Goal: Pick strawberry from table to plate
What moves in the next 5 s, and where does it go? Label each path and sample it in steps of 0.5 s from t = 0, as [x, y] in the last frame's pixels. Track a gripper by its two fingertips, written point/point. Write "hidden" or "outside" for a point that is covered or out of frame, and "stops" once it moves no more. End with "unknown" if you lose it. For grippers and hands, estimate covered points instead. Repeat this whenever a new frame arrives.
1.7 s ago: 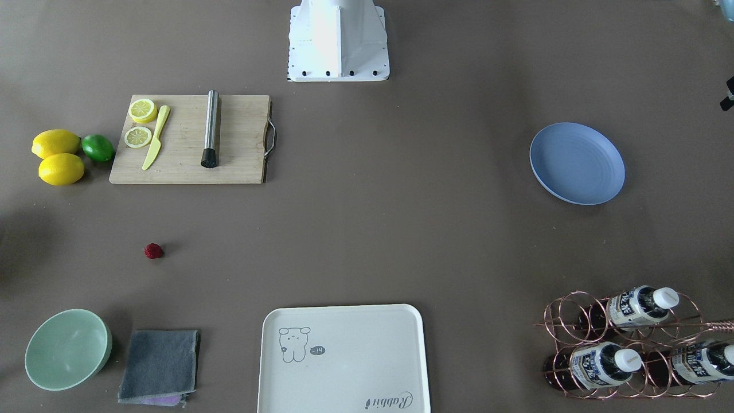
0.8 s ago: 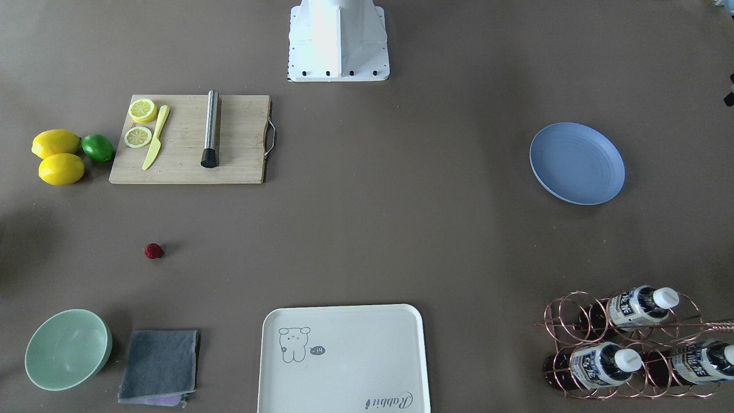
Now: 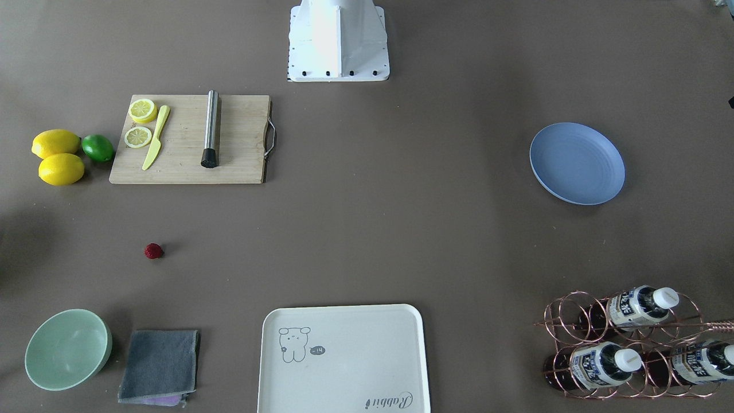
blue plate: [577, 164] [577, 164] [577, 164] [577, 164] [577, 164] [577, 164] [577, 164] [577, 164] [577, 164] [570, 164] [550, 165]
robot's left gripper: outside/[733, 106] outside/[728, 108] outside/[723, 110] outside/[725, 108] outside/[732, 107] outside/[705, 133] [669, 181]/[636, 174] [642, 188]/[612, 181] [635, 189]/[609, 182] [622, 189]/[601, 182] [610, 185]/[604, 183]

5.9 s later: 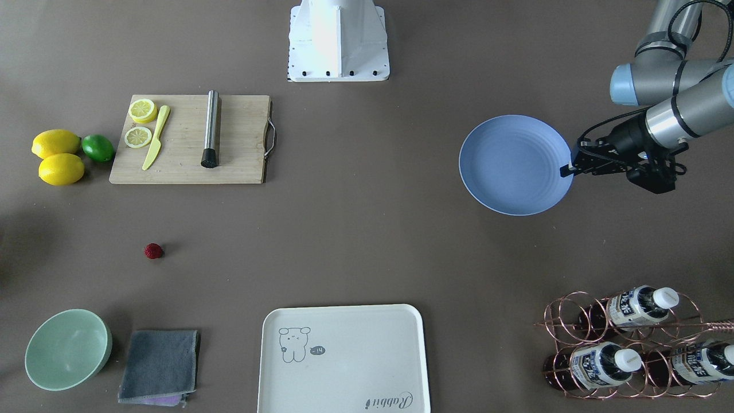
blue plate: [516, 165] [416, 164] [363, 173] [340, 190] [339, 196] stops
red strawberry: [154, 251] [154, 251] [154, 251] [154, 251] [154, 251] [154, 251] [154, 251] [154, 251] [154, 251] [160, 250] [206, 237]
robot's left gripper: [562, 175]/[560, 174] [453, 169]/[451, 168] [401, 177]/[399, 176] [386, 193]/[384, 192] [391, 198]/[380, 196] [442, 181]/[407, 173] [503, 163]/[469, 154] [518, 154]/[484, 145] stops
robot's right gripper: outside outside outside outside outside [8, 162]/outside [100, 220]/[53, 230] [170, 252]/[127, 259] [177, 251]/[138, 257] [173, 252]/[151, 256] [178, 254]/[163, 257]

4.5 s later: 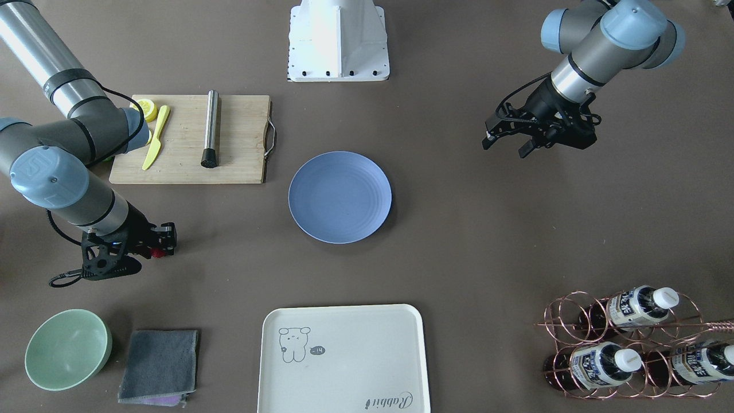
red strawberry: [157, 251] [203, 238] [249, 224] [315, 196] [339, 188] stops
robot's left gripper: [518, 155]/[485, 147] [518, 156]/[484, 148] [530, 159]/[496, 151] [603, 164]/[567, 154] [622, 164]/[585, 155] [624, 164]/[587, 155] [624, 163]/[587, 155] [633, 159]/[596, 151] [703, 149]/[663, 140] outside/[733, 126] outside
robot's right gripper: [174, 251]/[150, 256] [176, 254]/[161, 257] [261, 226]/[247, 228] [339, 190]/[325, 191] [352, 192]/[338, 193] [346, 194]/[333, 194] [355, 192]/[324, 192] [302, 184]/[258, 186] [123, 192]/[70, 201] outside outside

